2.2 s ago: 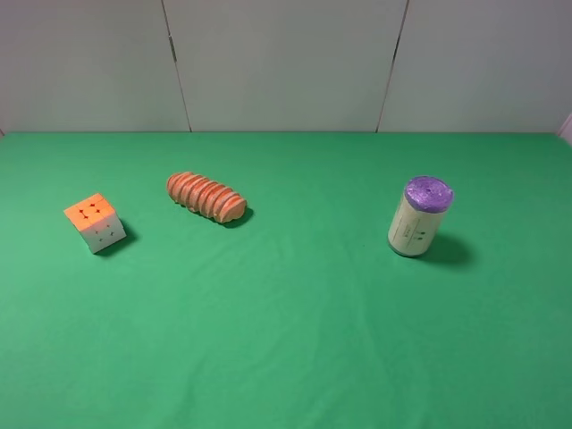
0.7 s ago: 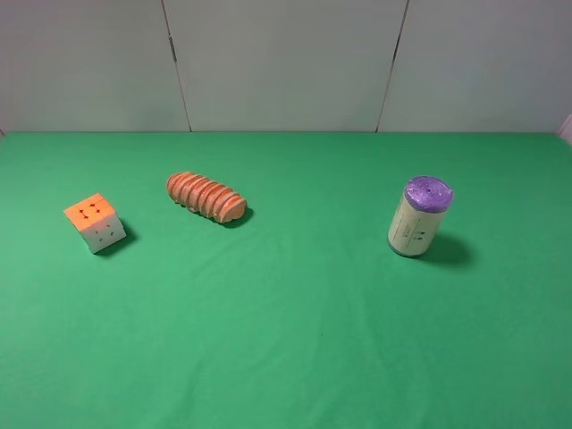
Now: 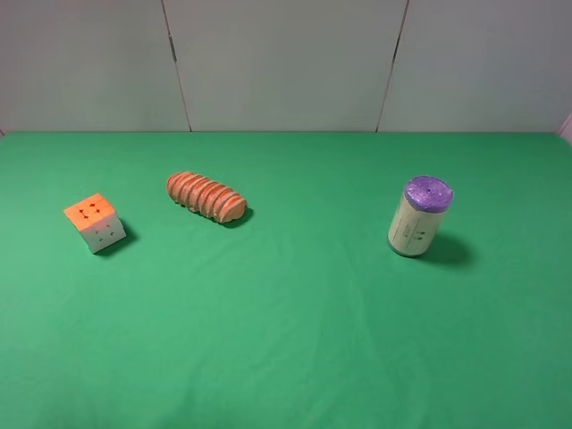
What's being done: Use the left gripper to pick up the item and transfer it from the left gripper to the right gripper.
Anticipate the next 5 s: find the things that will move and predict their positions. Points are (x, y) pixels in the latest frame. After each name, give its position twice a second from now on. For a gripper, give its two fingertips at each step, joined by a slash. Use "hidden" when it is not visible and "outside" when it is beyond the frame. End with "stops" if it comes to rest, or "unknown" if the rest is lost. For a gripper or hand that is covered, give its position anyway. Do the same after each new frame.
Rubik's cube: (96, 223) (96, 223) (96, 223) (96, 223) (96, 223) (96, 223) (96, 223) (96, 223) (96, 223) (93, 219) (71, 180)
left gripper: outside outside outside outside (77, 221)/(16, 191) (98, 231)/(43, 199) (115, 239)/(66, 207) (119, 242)/(72, 211) (115, 239)/(80, 214) (110, 233)/(82, 211) (91, 195)/(61, 173)

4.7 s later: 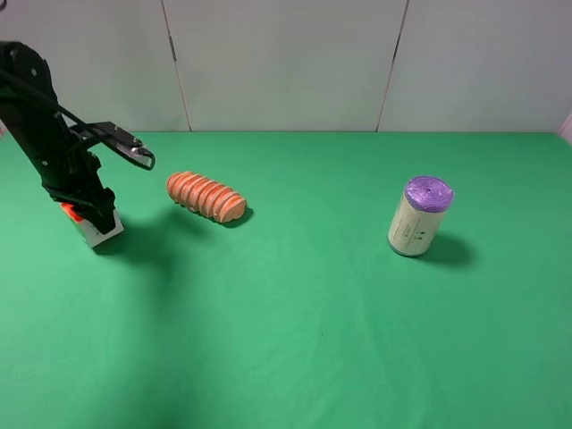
Rubik's cube: (92, 216) (61, 161) (70, 131) (139, 131) (193, 131) (240, 131) (277, 125) (298, 121) (307, 121) (316, 121) (317, 120)
left gripper: (109, 231)/(80, 209) (83, 176)/(52, 154) (96, 146)/(62, 126) (165, 141)/(132, 127) (218, 135)/(185, 128) (265, 130)/(232, 130) (298, 118)/(267, 128) (316, 109)/(288, 128) (323, 106)/(298, 129) (329, 104)/(307, 130) (331, 102)/(309, 130)
right gripper: outside outside outside outside outside outside outside (459, 161)/(528, 124) (399, 164)/(465, 118) (338, 167)/(402, 112) (310, 155)/(371, 96)

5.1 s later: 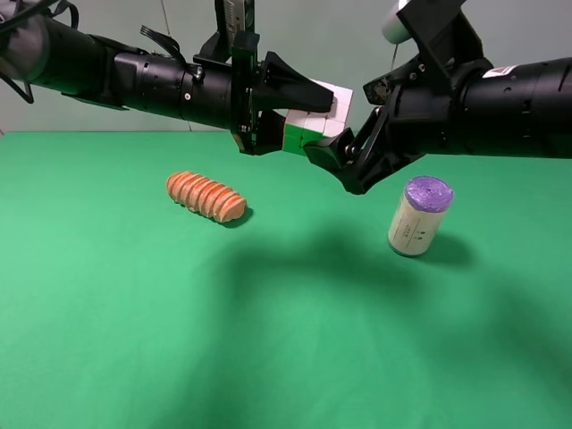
left gripper: (332, 102)/(309, 130) (340, 108)/(315, 133) (340, 108)/(315, 133) (341, 109)/(315, 133) (341, 107)/(314, 136) (343, 98)/(313, 146) (314, 78)/(287, 132) (267, 53)/(246, 104) (215, 29)/(199, 73) (94, 17)/(74, 14) outside
right gripper: (305, 151)/(366, 92) (272, 165)/(327, 89) (271, 165)/(326, 90) (280, 150)/(323, 96) (283, 144)/(322, 98) stops

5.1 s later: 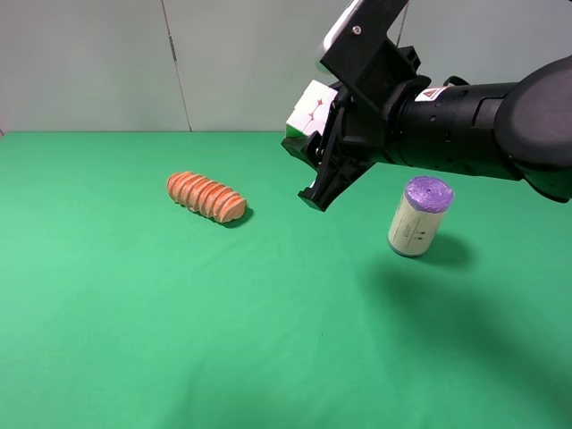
Rubik's cube: (321, 122) (321, 122) (321, 122) (323, 120) (351, 117) (425, 125) (458, 155) (491, 184) (524, 214) (503, 222) (483, 230)
right gripper: (282, 143)/(322, 99) (282, 143)/(322, 99) (282, 142)/(323, 99) (284, 141)/(325, 99) (311, 135)/(355, 99) (387, 133)/(430, 110) (419, 156)/(459, 137) (451, 179)/(487, 165) (483, 202)/(516, 192) (466, 213)/(497, 201) (450, 223)/(478, 209)

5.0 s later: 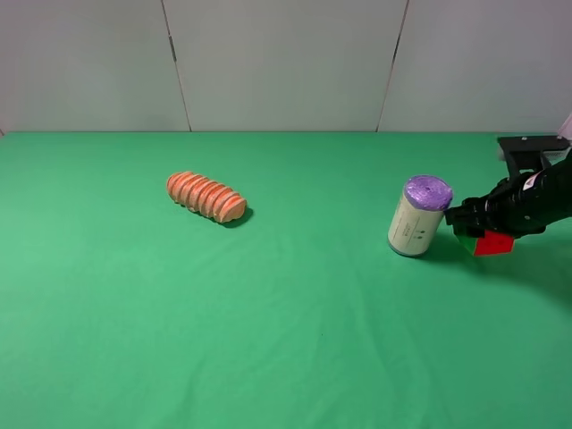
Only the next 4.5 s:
right gripper: (450, 223)/(478, 209) (446, 229)/(473, 211) (445, 233)/(469, 210) (451, 231)/(466, 205) (479, 224)/(497, 193) (521, 214)/(545, 177) outside outside outside outside

